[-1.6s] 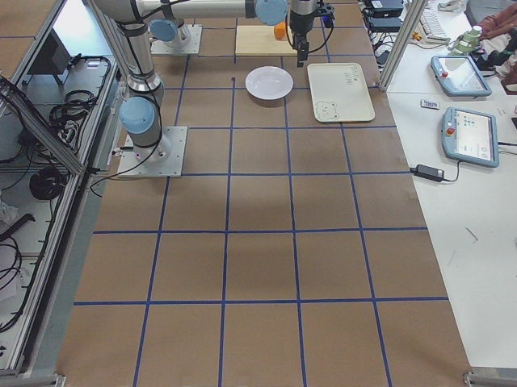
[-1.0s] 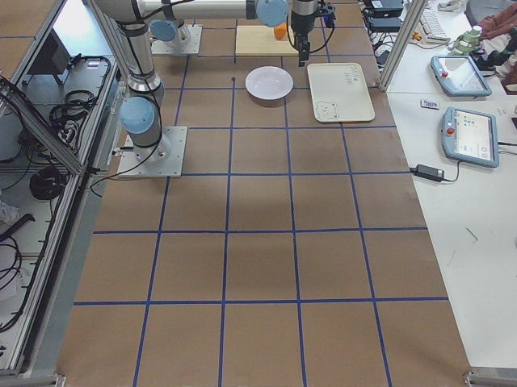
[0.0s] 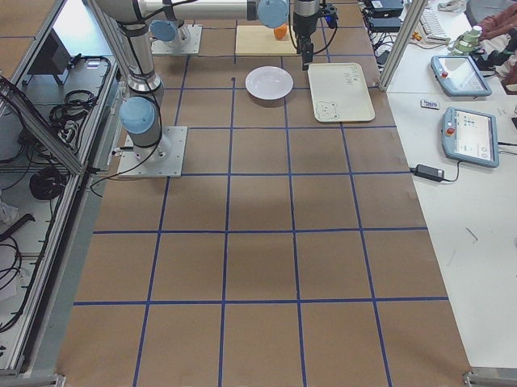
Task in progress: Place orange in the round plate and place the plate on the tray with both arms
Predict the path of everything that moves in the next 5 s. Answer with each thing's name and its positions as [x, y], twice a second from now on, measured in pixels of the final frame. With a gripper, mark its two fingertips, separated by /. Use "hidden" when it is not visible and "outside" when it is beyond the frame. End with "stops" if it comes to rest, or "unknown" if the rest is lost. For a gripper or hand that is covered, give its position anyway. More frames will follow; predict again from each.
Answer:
orange: [280, 31] [280, 31] [280, 31] [280, 31] [280, 31] [280, 31] [280, 31] [280, 31] [278, 36] [275, 45] [272, 54]
robot's left gripper: outside outside outside outside [281, 1]/[283, 13] [285, 14]/[285, 26] [283, 20]/[281, 32] [282, 21]/[279, 32] [282, 23]/[280, 31] [279, 28]/[278, 36] [271, 46]/[272, 54]
robot's right gripper: [300, 55]/[305, 70] [306, 51]/[311, 67] [304, 47]/[309, 63] [303, 47]/[308, 63] [303, 46]/[308, 62] [301, 46]/[306, 62] [300, 46]/[304, 62] [301, 46]/[304, 62] [300, 47]/[303, 62] [299, 47]/[302, 63] [291, 46]/[294, 64]

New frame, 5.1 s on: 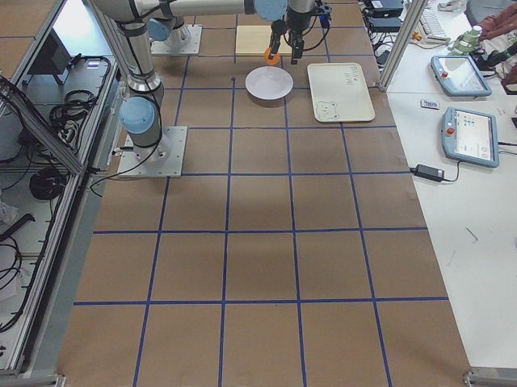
orange: [271, 56] [270, 67] [269, 78] [269, 81] [269, 81] hidden hidden hidden hidden hidden [270, 72]
robot's left gripper: [270, 51]/[270, 59] [268, 64]/[269, 73] [269, 61]/[272, 72] [283, 33]/[286, 44] [287, 4]/[290, 13] outside/[286, 5] outside outside stops
robot's right gripper: [291, 46]/[294, 64] [292, 46]/[295, 64] [292, 46]/[295, 64] [292, 48]/[292, 69] [282, 66]/[282, 86] [270, 78]/[270, 98] [271, 84]/[269, 103] [270, 81]/[268, 100] [269, 82]/[267, 101] [269, 86]/[267, 99] [267, 87]/[267, 92]

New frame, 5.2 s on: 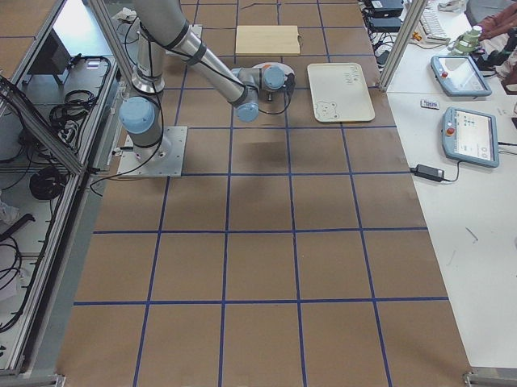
orange: [270, 72] [285, 65] [296, 60] hidden hidden hidden hidden [347, 78] stops
white round plate: [271, 77] [289, 71] [308, 69] [326, 75] [344, 81] [349, 82] stops
robot's right gripper: [270, 86]/[270, 88] [279, 80]/[279, 82] [311, 77]/[311, 79] [342, 85]/[341, 87] [346, 87]/[345, 90] [349, 84]/[342, 97] [350, 92]/[347, 110] [328, 69]/[331, 86] [298, 51]/[304, 67] [297, 47]/[302, 64] [295, 44]/[298, 60]

